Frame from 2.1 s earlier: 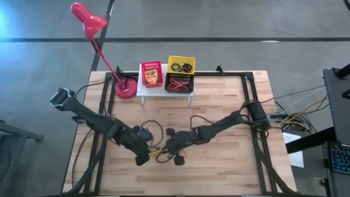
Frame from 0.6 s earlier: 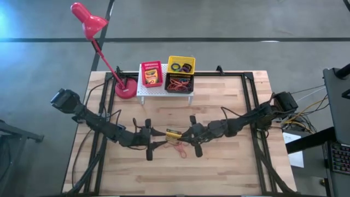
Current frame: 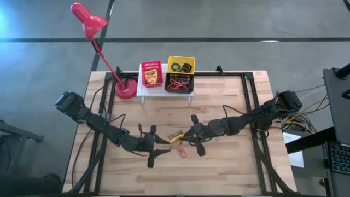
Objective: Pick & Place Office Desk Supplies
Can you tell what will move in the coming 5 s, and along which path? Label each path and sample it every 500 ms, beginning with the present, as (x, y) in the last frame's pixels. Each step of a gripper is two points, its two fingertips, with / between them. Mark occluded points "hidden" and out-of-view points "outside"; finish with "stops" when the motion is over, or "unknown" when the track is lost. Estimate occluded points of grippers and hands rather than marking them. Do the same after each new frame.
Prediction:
yellow crayon box: (176, 137) (177, 137) (177, 139) (178, 141) (176, 140) (175, 137) (168, 120) (157, 85) (152, 69) (150, 69) (150, 71)
robot's left gripper: (172, 141)/(172, 148) (171, 137)/(172, 144) (172, 137)/(173, 144) (172, 138)/(172, 146) (174, 139)/(174, 146) (174, 140)/(174, 141) (165, 123)/(166, 124) (154, 88)/(155, 89) (150, 69)/(151, 70) (149, 72)/(150, 73) (152, 74)/(153, 75)
robot's right gripper: (180, 139)/(180, 138) (181, 141)/(181, 140) (182, 144)/(182, 143) (183, 146)/(183, 145) (181, 143)/(181, 142) (182, 144)/(181, 140) (187, 139)/(187, 133) (183, 143)/(184, 138) stops

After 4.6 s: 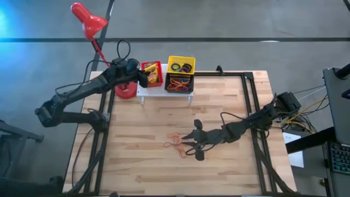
yellow crayon box: (150, 69) (149, 71) (149, 73) (149, 75) (149, 76) stops
robot's left gripper: (149, 73)/(150, 73) (151, 75)/(152, 75) (148, 75)/(150, 76) (146, 77)/(150, 79) (143, 73)/(148, 76) (134, 79)/(139, 83) (136, 80)/(136, 81) (136, 72)/(136, 72) (139, 69)/(139, 69) (139, 65)/(139, 65) (136, 76)/(136, 76)

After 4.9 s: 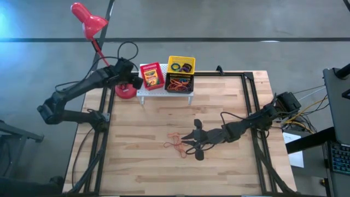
red rubber band: (173, 144) (173, 144) (173, 144) (173, 144) (173, 144) (177, 143) (183, 129) (181, 103) (176, 84) stops
robot's left gripper: (132, 76)/(132, 77) (143, 69)/(143, 69) (141, 68)/(141, 68) (146, 99)/(146, 99) (148, 124)/(148, 124) (155, 133)/(155, 133) stops
robot's right gripper: (182, 141)/(182, 139) (182, 141)/(182, 139) (181, 143)/(181, 140) (185, 145)/(185, 139) (185, 146)/(184, 140) (192, 145)/(192, 145) (192, 136)/(192, 136) (187, 93)/(187, 93) (181, 78)/(181, 78) (180, 84)/(181, 83) (184, 105)/(185, 99)

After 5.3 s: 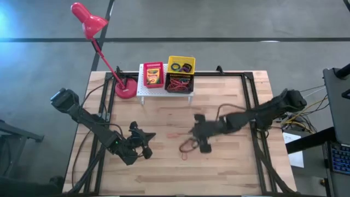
orange rubber band: (173, 135) (173, 135) (174, 135) (176, 129) (178, 114) (178, 103) (177, 91) (177, 84) stops
red rubber band: (185, 152) (185, 152) (185, 152) (185, 152) (185, 152) (185, 152) (185, 152) (185, 152) (185, 152) (184, 150) (179, 145)
robot's right gripper: (190, 138)/(189, 132) (188, 143)/(187, 136) (178, 138)/(178, 133) (181, 135)/(181, 135) (182, 102)/(182, 102) (183, 82)/(183, 81) (182, 93)/(184, 87) (194, 138)/(193, 132) (195, 147)/(193, 142) (194, 141)/(194, 141) (188, 141)/(188, 140)

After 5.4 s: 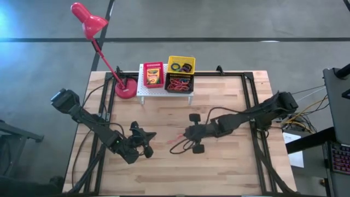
orange rubber band: (179, 137) (184, 141) (188, 144) (189, 145) (190, 145) (187, 144) (183, 140) (186, 140) (190, 140) (190, 139) (183, 124)
red rubber band: (175, 140) (182, 144) (187, 148) (189, 148) (189, 149) (186, 147) (183, 142) stops
robot's right gripper: (184, 135)/(184, 134) (194, 144)/(194, 139) (193, 146)/(192, 141) (192, 142)/(191, 140) (192, 142)/(192, 140) (191, 141)/(191, 141) (184, 130)/(184, 130) (193, 139)/(193, 139) (197, 140)/(197, 134) (197, 138)/(197, 136) (187, 131)/(187, 131)

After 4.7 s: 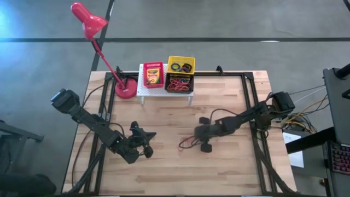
orange rubber band: (190, 138) (179, 114) (176, 83) (178, 85) stops
red rubber band: (185, 144) (185, 144) (185, 144) (185, 144) (185, 144) (183, 135) (181, 115) (179, 93) (178, 85) stops
robot's left gripper: (156, 133)/(156, 133) (156, 133)/(156, 133) (156, 133)/(156, 133) (156, 133)/(156, 133) (157, 133)/(157, 133) (157, 133)/(157, 133) (157, 133)/(157, 133) (155, 130)/(156, 130) (141, 113)/(141, 113) (138, 111)/(138, 111) (138, 113)/(138, 113)
robot's right gripper: (196, 138)/(196, 138) (183, 114)/(183, 114) (182, 83)/(183, 81) (185, 119)/(186, 112) (185, 142)/(186, 136) (184, 137)/(184, 137) (182, 91)/(182, 91) (180, 83)/(181, 81) (192, 99)/(193, 93) (206, 129)/(206, 125) (213, 128)/(213, 127)

